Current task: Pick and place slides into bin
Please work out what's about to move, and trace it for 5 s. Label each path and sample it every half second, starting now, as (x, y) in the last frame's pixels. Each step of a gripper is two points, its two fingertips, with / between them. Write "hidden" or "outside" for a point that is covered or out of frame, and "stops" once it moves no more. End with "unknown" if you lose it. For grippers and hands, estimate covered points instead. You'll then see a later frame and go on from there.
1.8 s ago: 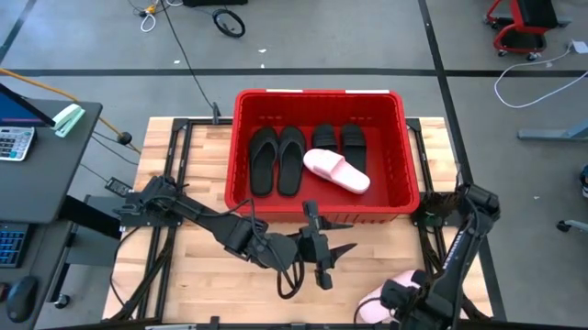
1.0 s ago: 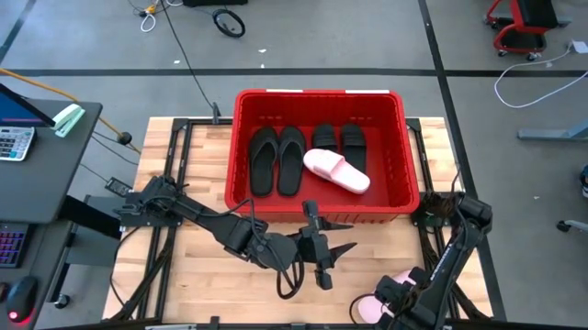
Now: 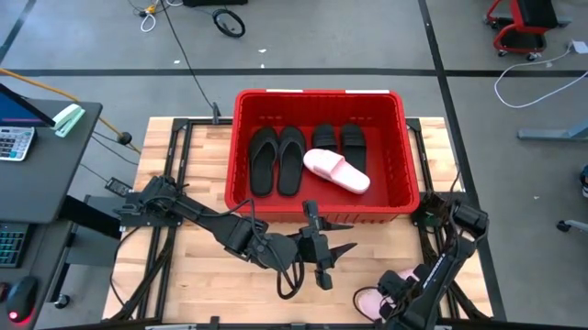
pink slide: (390, 292) (384, 306) (393, 272) (407, 248) (410, 257) (409, 254) (398, 250) (389, 230) (381, 210) (353, 156) (346, 162)
left gripper: (354, 225)/(357, 243) (354, 225)/(357, 242) (354, 217)/(357, 236) (357, 217)/(358, 241) (361, 209)/(360, 234) (362, 213)/(360, 236) (364, 216)/(359, 238) (355, 210)/(350, 226) (346, 204)/(342, 215) (326, 167)/(329, 176) (336, 168)/(336, 176)
right gripper: (393, 290)/(398, 294) (388, 291)/(390, 296) (392, 242)/(393, 248) (402, 218)/(407, 224) (403, 227)/(409, 233) (401, 223)/(407, 229) (390, 217)/(396, 224) (395, 210)/(399, 220) (399, 203)/(401, 217) (404, 193)/(406, 209) (403, 190)/(403, 205)

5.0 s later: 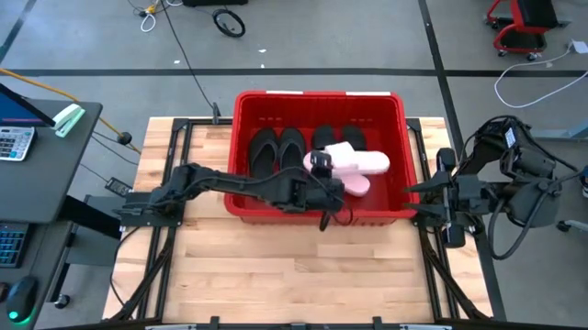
pink slide: (346, 162) (357, 180) (357, 201) (350, 210) (347, 212) (343, 214) (338, 217) (327, 218) stops
pink slide: (336, 173) (336, 191) stops
red plastic bin: (322, 158) (320, 174) stops
left gripper: (336, 168)/(336, 176) (344, 180)/(341, 189) (343, 198)/(340, 205) (342, 204)/(339, 212) (339, 205)/(336, 211) (336, 205)/(333, 211) (334, 202)/(327, 213) (327, 198)/(318, 215) (319, 185)/(312, 204) (305, 146)/(299, 163) (290, 100)/(284, 117)
right gripper: (403, 190)/(403, 205) (403, 190)/(402, 204) (402, 190)/(401, 205) (401, 192)/(401, 207) (400, 194)/(399, 209) (399, 196)/(398, 211) (397, 197)/(397, 212) (398, 196)/(398, 210) (398, 189)/(398, 203) (378, 181)/(377, 195) (352, 173)/(350, 187)

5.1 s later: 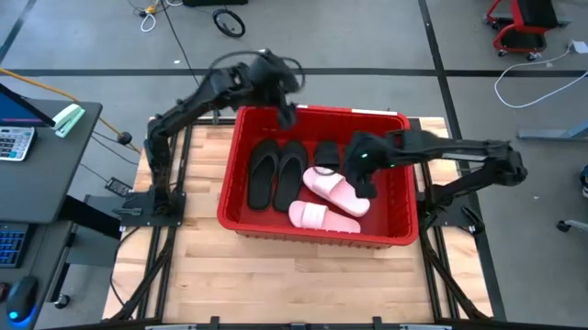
left gripper: (287, 91)/(281, 107) (265, 72)/(259, 90) (262, 69)/(255, 86) (261, 68)/(254, 85) (261, 68)/(254, 85) (261, 68)/(254, 85) (268, 71)/(266, 88) (275, 73)/(278, 90) (282, 76)/(289, 93) (256, 81)/(265, 97) (231, 85)/(241, 101)
right gripper: (347, 171)/(345, 185) (342, 179)/(336, 192) (341, 180)/(334, 194) (339, 182)/(332, 194) (336, 184)/(332, 192) (333, 182)/(329, 190) (337, 183)/(333, 194) (341, 185)/(336, 198) (345, 187)/(340, 203) (368, 172)/(364, 185) (392, 156)/(389, 167)

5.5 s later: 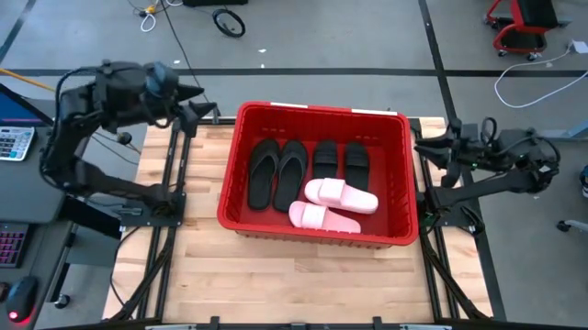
left gripper: (205, 90)/(217, 105) (203, 112)/(212, 125) (201, 133)/(207, 145) (202, 140)/(207, 151) stops
right gripper: (415, 141)/(413, 148) (408, 149)/(406, 156) (400, 157)/(399, 163) (395, 162)/(394, 168) (382, 174)/(382, 181) (377, 179)/(377, 185) stops

